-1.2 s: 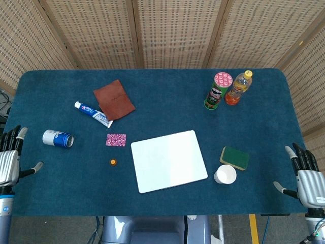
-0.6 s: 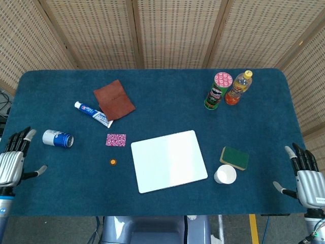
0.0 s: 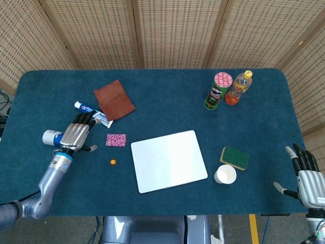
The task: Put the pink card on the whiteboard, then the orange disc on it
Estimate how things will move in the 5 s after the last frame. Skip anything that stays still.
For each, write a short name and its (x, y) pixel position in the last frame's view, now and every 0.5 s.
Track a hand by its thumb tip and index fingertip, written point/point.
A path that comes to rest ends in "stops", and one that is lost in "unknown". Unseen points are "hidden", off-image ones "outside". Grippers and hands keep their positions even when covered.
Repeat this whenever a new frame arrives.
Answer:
pink patterned card: (116, 140) (116, 140) (116, 140) (116, 140) (116, 141) (115, 140) (113, 140) (117, 141) (136, 147) (154, 156) (154, 156)
left robot hand: (96, 146)/(100, 121) (110, 148)/(113, 126) (113, 148)/(116, 127) (114, 149)/(116, 130) (113, 148)/(115, 132) (112, 147)/(114, 133) (110, 146)/(113, 133) (114, 144)/(115, 137) (133, 152)/(137, 138) (149, 164)/(159, 138) (135, 166)/(147, 139)

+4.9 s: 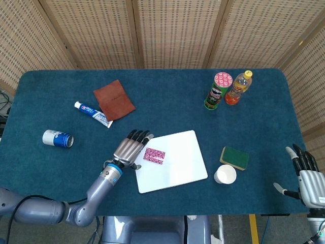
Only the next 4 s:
orange disc: (113, 162) (113, 162) (113, 162) (113, 162) (113, 162) (118, 157) (139, 148) (150, 152) (151, 155)
left robot hand: (141, 166)/(153, 136) (115, 166)/(121, 151) (112, 168)/(117, 155) (111, 167)/(116, 155) (112, 167)/(116, 158) (118, 162)/(121, 154) (140, 154)/(143, 145) (149, 158)/(153, 148) (148, 161)/(158, 133)

